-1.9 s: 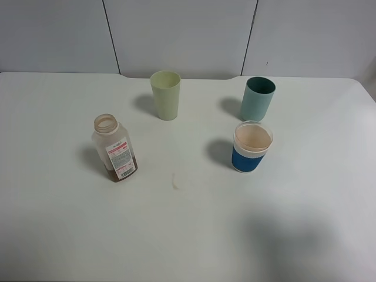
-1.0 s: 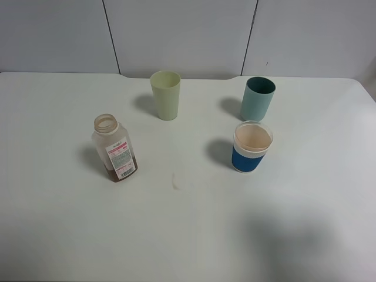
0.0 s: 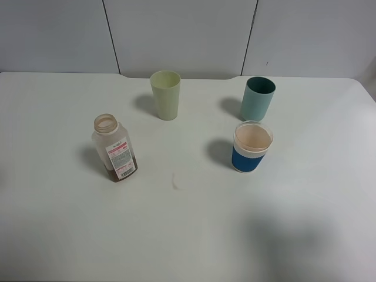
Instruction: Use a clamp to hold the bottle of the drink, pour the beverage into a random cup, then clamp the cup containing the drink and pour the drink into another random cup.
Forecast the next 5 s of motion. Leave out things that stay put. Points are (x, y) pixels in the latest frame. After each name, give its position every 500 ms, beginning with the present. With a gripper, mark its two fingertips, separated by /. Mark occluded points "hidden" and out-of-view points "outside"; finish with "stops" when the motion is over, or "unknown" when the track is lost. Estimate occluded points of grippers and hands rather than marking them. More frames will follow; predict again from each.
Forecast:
clear plastic drink bottle: (115, 149) (115, 149) (115, 149) (115, 149) (115, 149) (115, 149) (115, 149) (115, 149) (117, 149) (118, 150) (104, 146)
left gripper: outside outside (69, 194)/(24, 169) (91, 184)/(48, 159) (113, 175)/(71, 149) (123, 171)/(83, 146) (131, 169)/(91, 144) (139, 167)/(100, 143) (134, 162)/(105, 144) (131, 160)/(107, 146) (119, 155)/(93, 141)

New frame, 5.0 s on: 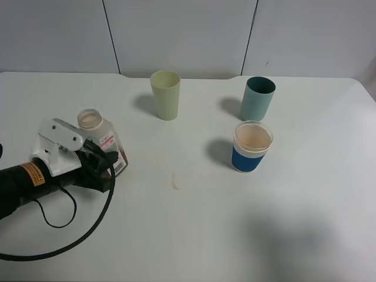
clear plastic drink bottle: (103, 145) (48, 132) (59, 117) (100, 94) (141, 88) hidden hidden (211, 95) (214, 92) (218, 88) (222, 82)
left gripper: (117, 154)/(91, 141) (68, 139)/(36, 131) (74, 125)/(45, 116) (108, 106)/(85, 90) (149, 102)/(131, 80) (181, 109)/(167, 84) (203, 111)/(190, 84) (210, 109)/(201, 82) (214, 106)/(208, 77) (216, 101)/(215, 73) (219, 96)/(222, 68)

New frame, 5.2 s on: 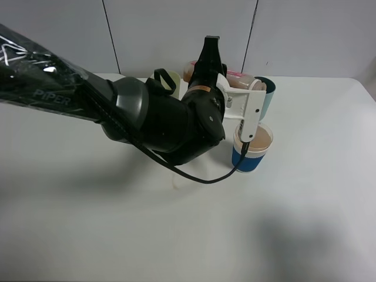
clear plastic drink bottle: (224, 80) (224, 77) (224, 75) (223, 74) (222, 72) (220, 70) (219, 68) (219, 67) (221, 65) (225, 61) (230, 56)
left gripper: (220, 94)/(224, 66) (219, 91)/(227, 64) (219, 89)/(228, 63) (218, 89)/(229, 63) (217, 86)/(227, 61) (215, 84)/(226, 58) (213, 82)/(225, 57) (213, 81)/(227, 56) (214, 79)/(230, 55) (217, 75)/(234, 52) (219, 70)/(239, 48)

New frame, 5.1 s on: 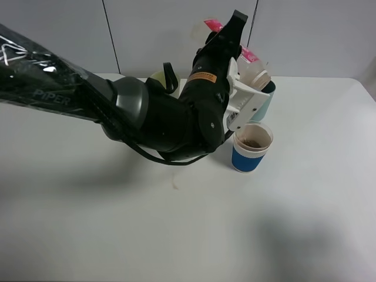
clear plastic drink bottle: (231, 55) (235, 50) (237, 56) (225, 64) (170, 63) (104, 72) (57, 88) (52, 105) (60, 116) (66, 124) (67, 124)
left gripper: (220, 69)/(240, 47) (223, 64)/(245, 44) (227, 70)/(243, 45) (222, 76)/(213, 46) (178, 77)/(149, 58) (122, 84)/(88, 77) (78, 97)/(43, 91) (73, 112)/(40, 105) (78, 123)/(48, 113) (82, 131)/(54, 119) (94, 135)/(50, 115)

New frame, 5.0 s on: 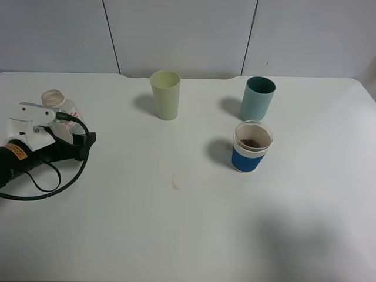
left gripper: (95, 135)/(50, 115) (94, 140)/(47, 121) (81, 141)/(35, 135) (18, 110)/(18, 73) outside outside outside outside outside outside outside

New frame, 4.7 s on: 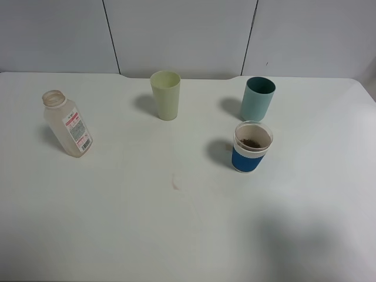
right gripper: outside outside outside outside outside outside outside (259, 51)/(313, 22) (255, 124)/(299, 95) (266, 148)/(311, 132) (269, 169)/(313, 152)

